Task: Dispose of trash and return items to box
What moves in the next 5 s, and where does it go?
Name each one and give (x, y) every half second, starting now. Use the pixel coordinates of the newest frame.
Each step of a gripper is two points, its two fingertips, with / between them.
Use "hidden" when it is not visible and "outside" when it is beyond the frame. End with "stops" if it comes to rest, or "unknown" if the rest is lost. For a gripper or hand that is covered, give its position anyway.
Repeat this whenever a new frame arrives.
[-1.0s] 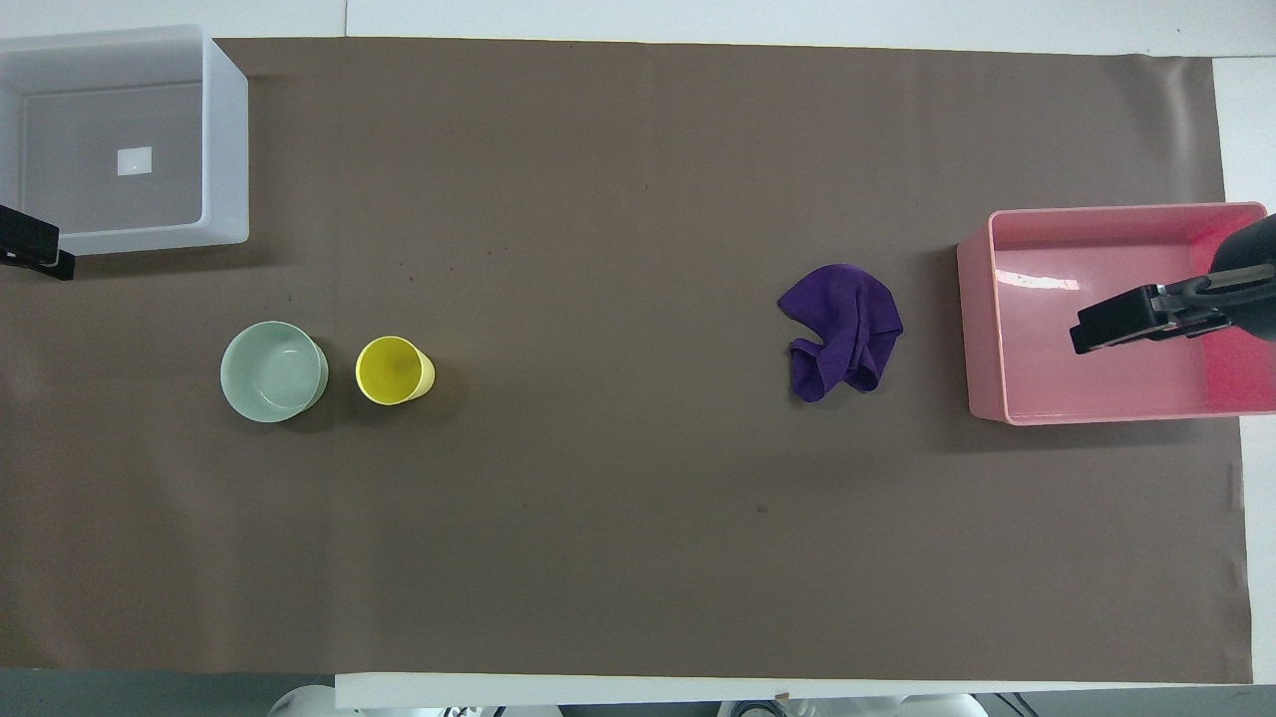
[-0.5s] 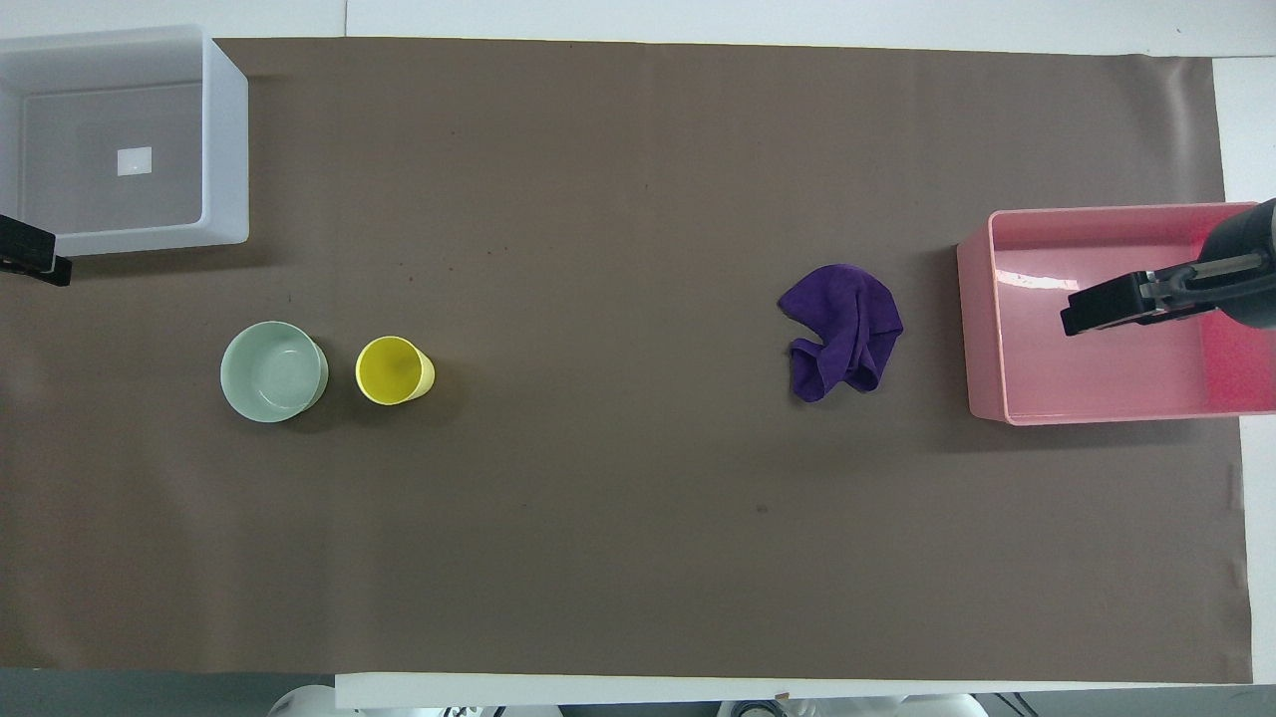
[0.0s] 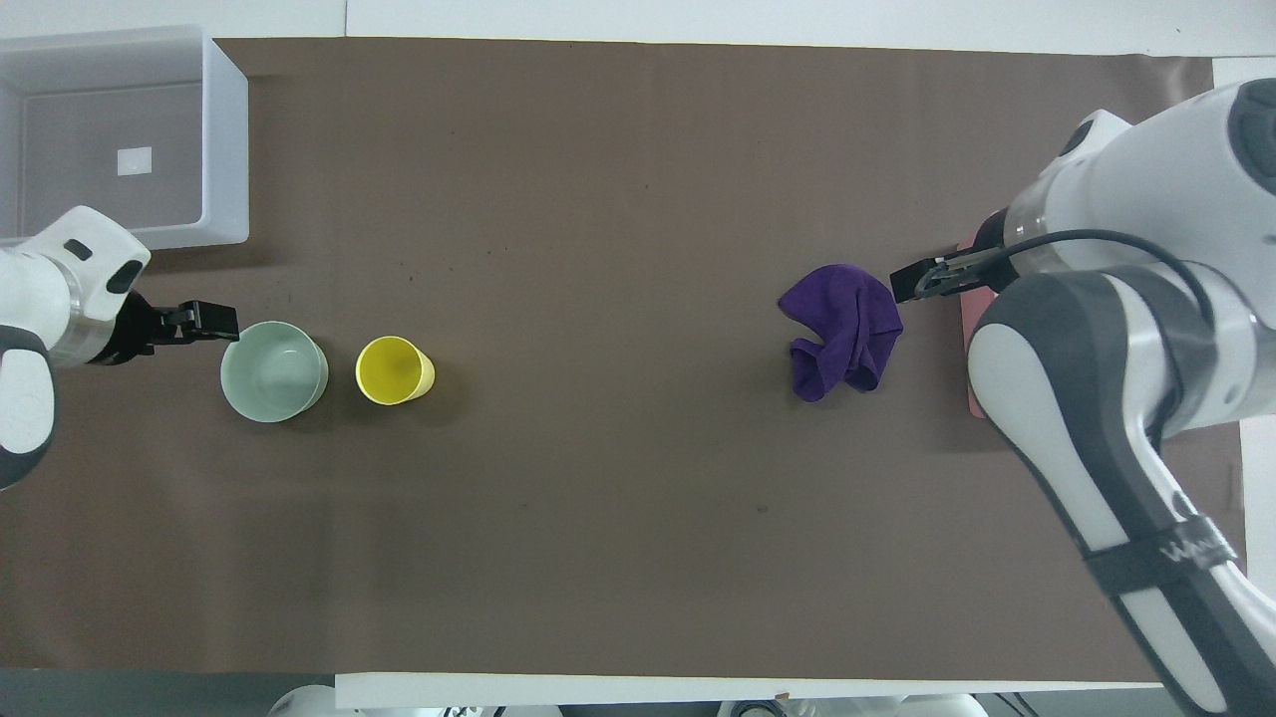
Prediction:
pale green bowl: (273, 370) (274, 370) (271, 348) (164, 258) (96, 169) (124, 138) stops
yellow cup: (395, 370) (395, 370) (395, 370) (395, 370) (395, 370) (395, 370) (395, 370) (395, 370) (395, 370) (391, 364) (308, 291)
purple cloth: (841, 329) (841, 329) (840, 329) (839, 327) (902, 306) (1019, 274) (1080, 304) (1054, 332) stops
robot's left gripper: (227, 329)/(147, 342) (280, 371)/(217, 383) (255, 374)/(252, 375) (104, 274)/(101, 276) (38, 165)/(36, 166) (92, 158)/(83, 164) (58, 141)/outside (254, 323)/(166, 341) (375, 367)/(303, 379) (360, 371)/(345, 374) (297, 302)/(293, 303)
robot's right gripper: (987, 275)/(905, 293) (906, 297)/(839, 309) (876, 320)/(829, 328) (851, 326)/(844, 327) (891, 285)/(884, 286) (1046, 262)/(1038, 262) (1124, 298)/(1117, 299) (1082, 327)/(1072, 328) (1107, 317)/(1054, 325) (1117, 283)/(1045, 297) (1076, 278)/(997, 292)

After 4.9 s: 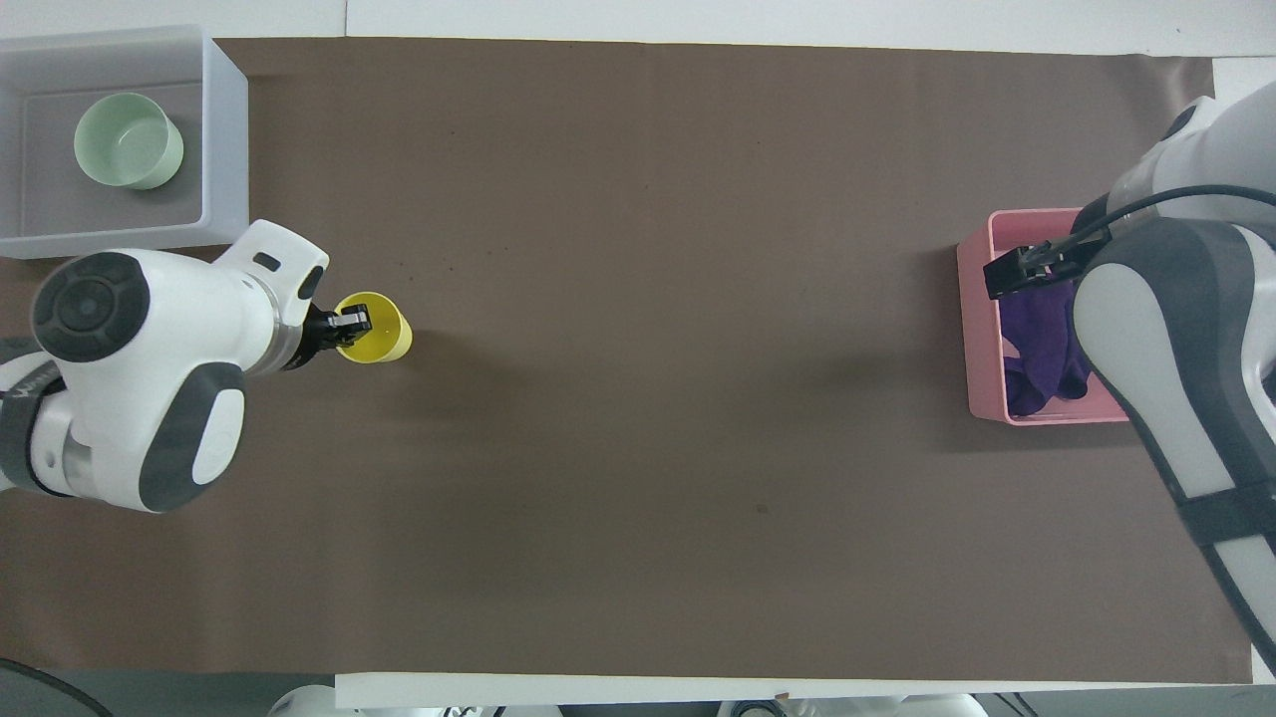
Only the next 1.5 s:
yellow cup: (371, 327) (129, 190) (98, 145) (108, 146)
robot's left gripper: (345, 338)/(341, 339) (60, 178)/(57, 180) (71, 164)/(68, 165) (80, 124)/(35, 155)
robot's right gripper: (1072, 276)/(995, 289) (1123, 300)/(1036, 315) (1182, 344)/(1084, 360) (1182, 367)/(1080, 384)

